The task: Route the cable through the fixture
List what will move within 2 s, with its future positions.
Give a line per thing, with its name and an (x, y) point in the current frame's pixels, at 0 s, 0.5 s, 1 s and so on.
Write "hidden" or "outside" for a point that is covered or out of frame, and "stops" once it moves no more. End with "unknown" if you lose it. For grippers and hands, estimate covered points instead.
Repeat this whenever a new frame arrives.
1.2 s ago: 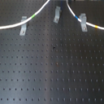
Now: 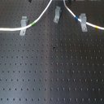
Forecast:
white cable with colored bands: (46, 8) (47, 7) (47, 6) (46, 5) (46, 4)

